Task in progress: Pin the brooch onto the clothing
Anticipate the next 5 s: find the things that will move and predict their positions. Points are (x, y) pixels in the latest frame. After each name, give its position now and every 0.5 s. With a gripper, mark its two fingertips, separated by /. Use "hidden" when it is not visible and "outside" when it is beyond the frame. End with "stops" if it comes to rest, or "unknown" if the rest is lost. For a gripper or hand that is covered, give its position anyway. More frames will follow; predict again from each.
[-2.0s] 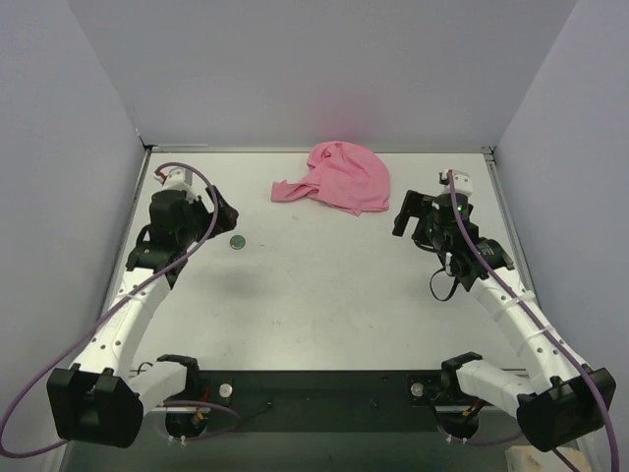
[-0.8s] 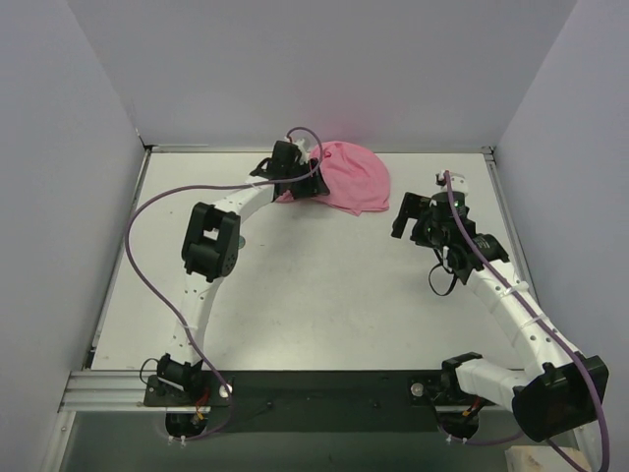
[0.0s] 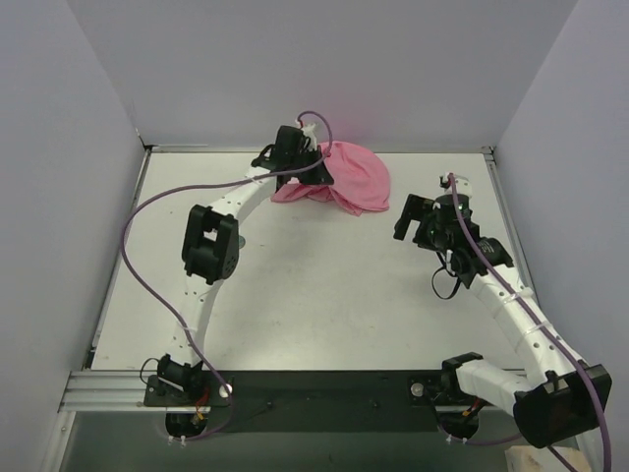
pink T-shirt: (342, 179) (356, 171) (378, 206) (361, 232) (342, 219) (330, 222) (328, 227) (335, 232) (346, 227) (358, 219) (360, 221)
robot's left gripper: (334, 181)/(334, 181) (382, 97)/(382, 97) (401, 81)/(401, 81) (324, 131)/(324, 131) (323, 122)/(323, 122) (317, 123)/(317, 123) (316, 136)/(316, 136) (331, 147)/(331, 147) (372, 133)/(372, 133) (373, 107)/(373, 107) (382, 110)/(382, 110)
robot's right gripper: (397, 226)/(434, 235) (403, 225)/(440, 234) (411, 228)/(449, 237) (394, 240)/(431, 244) (337, 270)/(369, 260) (342, 269)/(362, 264) (378, 239)/(381, 239) (388, 224)/(391, 224) (343, 258)/(365, 249) (324, 273)/(353, 261) (325, 254)/(355, 247)

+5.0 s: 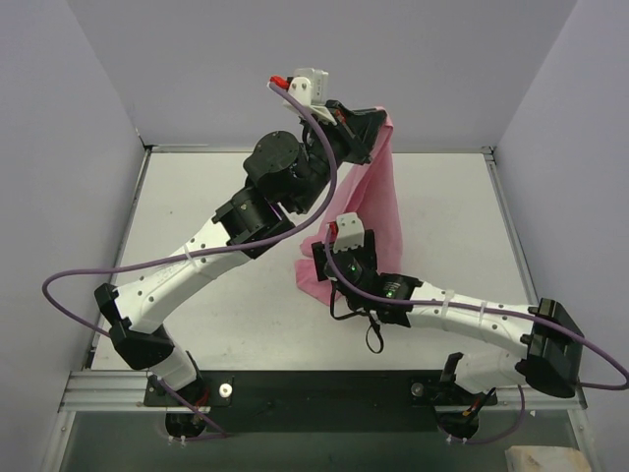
pink T-shirt: (361, 221) (357, 222) (339, 227) (329, 252) (332, 259) (333, 259) (329, 257) (325, 254) (337, 224) (339, 215) (327, 231)
robot's left gripper: (382, 110)/(382, 110) (381, 115)/(381, 115) (303, 121)/(303, 121) (253, 221)/(253, 221) (229, 247)/(229, 247) (230, 245)/(230, 245) (231, 245)/(231, 245) (236, 232)/(236, 232) (242, 140)/(242, 140) (239, 107)/(239, 107) (221, 103)/(221, 103)
robot's right gripper: (323, 254)/(354, 246) (333, 244)/(336, 244) (380, 251)/(383, 251) (395, 265)/(401, 264) (374, 280)/(406, 279) (384, 296)/(401, 303) (375, 296)/(377, 297) (391, 262)/(393, 263) (417, 178)/(419, 179) (453, 170)/(455, 170) (480, 178)/(483, 177)

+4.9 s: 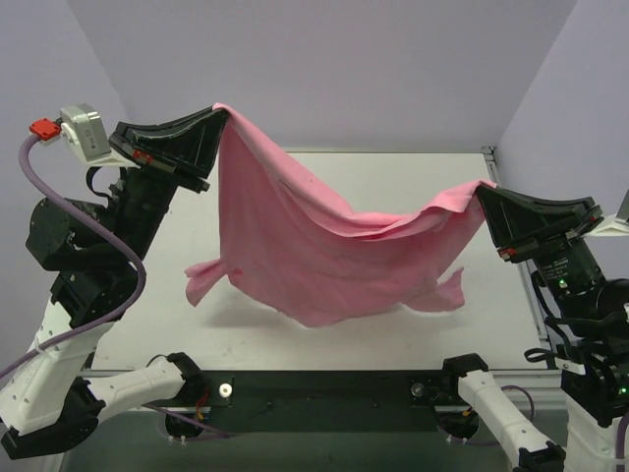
pink T-shirt: (326, 239) (335, 176) (344, 112) (344, 124) (348, 196) (350, 217) (351, 231) (351, 241) (351, 248) stops
robot's left gripper: (221, 105)/(221, 105) (227, 70)/(227, 70) outside (220, 95)/(220, 95) (256, 244)/(256, 244) (255, 275)/(255, 275) (256, 299)/(256, 299) (256, 326)/(256, 326) (253, 341)/(256, 340) (239, 323)/(271, 319) (240, 246)/(266, 236)
robot's right gripper: (481, 181)/(484, 180) (459, 127)/(462, 128) (494, 25)/(496, 27) (463, 110)/(464, 112) (437, 257)/(438, 259) (439, 286)/(440, 288) (439, 306)/(440, 308) (442, 319)/(444, 321) (432, 321)/(446, 336) (422, 293)/(452, 315) (371, 285)/(404, 290)

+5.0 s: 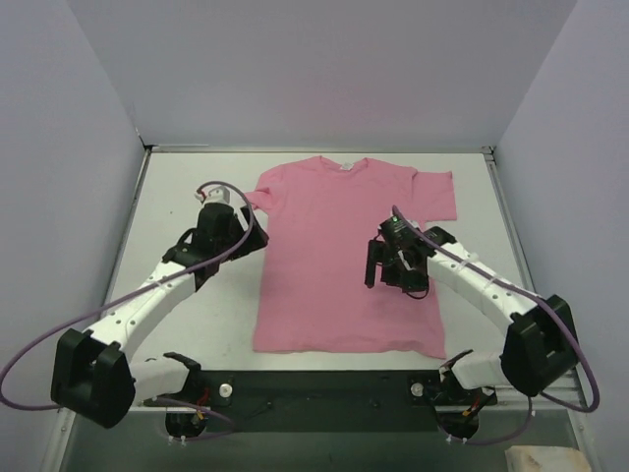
robot's left gripper: (240, 246)/(266, 236) (234, 190)/(251, 178) (235, 188)/(248, 179) (248, 197)/(256, 191) (248, 192)/(248, 192) (243, 184)/(265, 182) (220, 195)/(234, 187) (237, 199)/(244, 196) (249, 186)/(249, 186) (292, 187)/(292, 187) (231, 214)/(231, 214)
robot's right gripper: (371, 285)/(404, 290) (350, 309)/(381, 308) (353, 315)/(384, 314) stops

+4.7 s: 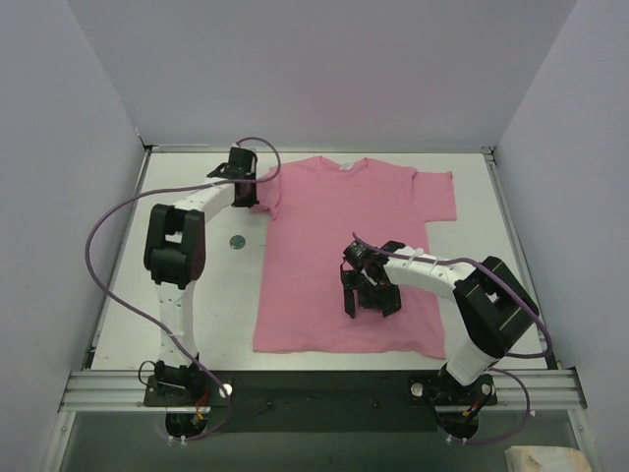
pink T-shirt: (350, 252) (347, 252) (345, 253) (345, 253) (345, 253) (342, 256) (340, 261) (340, 267) (341, 272) stops
robot's left gripper: (250, 205)/(250, 205) (227, 216)/(228, 216) (216, 205)/(238, 200) (282, 238)/(282, 238) (303, 272)/(303, 272) (296, 289)/(296, 289) (292, 305)/(292, 305) (291, 315)/(291, 315) (295, 325)/(295, 325) (288, 296)/(290, 296) (246, 247)/(262, 240)
robot's right gripper: (353, 316)/(384, 314) (353, 316)/(384, 315) (350, 309)/(380, 307) (369, 286)/(382, 287) (384, 309)/(387, 309) (376, 315)/(378, 315) (375, 324)/(378, 324) (378, 329)/(381, 330) (388, 335)/(391, 335) (391, 309)/(394, 310) (353, 281)/(372, 281)

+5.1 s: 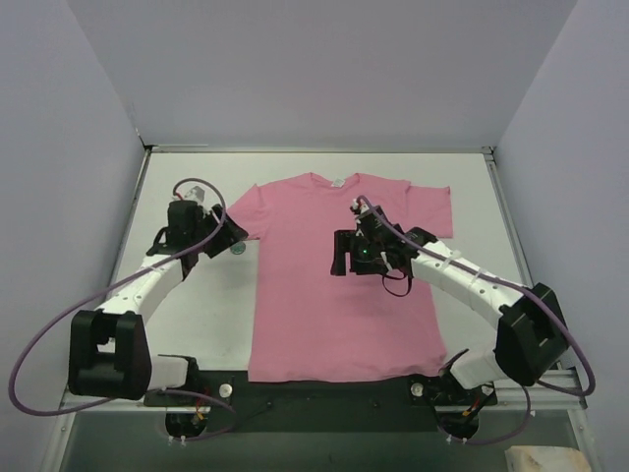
round green brooch: (238, 247) (238, 247) (238, 247) (238, 247) (239, 247) (240, 246) (237, 241) (243, 230) (279, 227) (289, 232) (291, 235)
robot's left gripper: (231, 243)/(246, 233) (213, 255)/(224, 240) (220, 251)/(229, 240) (227, 243)/(234, 237) (234, 244)/(239, 240) (240, 247)/(244, 244) (242, 246)/(242, 246) (237, 224)/(237, 224) (279, 225)/(279, 225) (289, 230)/(289, 230) (291, 233)/(291, 233)
robot's right gripper: (333, 272)/(357, 271) (285, 251)/(313, 248) (255, 242)/(274, 241) (244, 240)/(253, 241) (245, 249)/(250, 250) (243, 252)/(248, 253) (244, 253)/(250, 254) (247, 233)/(267, 235) (288, 230)/(306, 232) (292, 232)/(301, 232) (293, 233)/(300, 232)

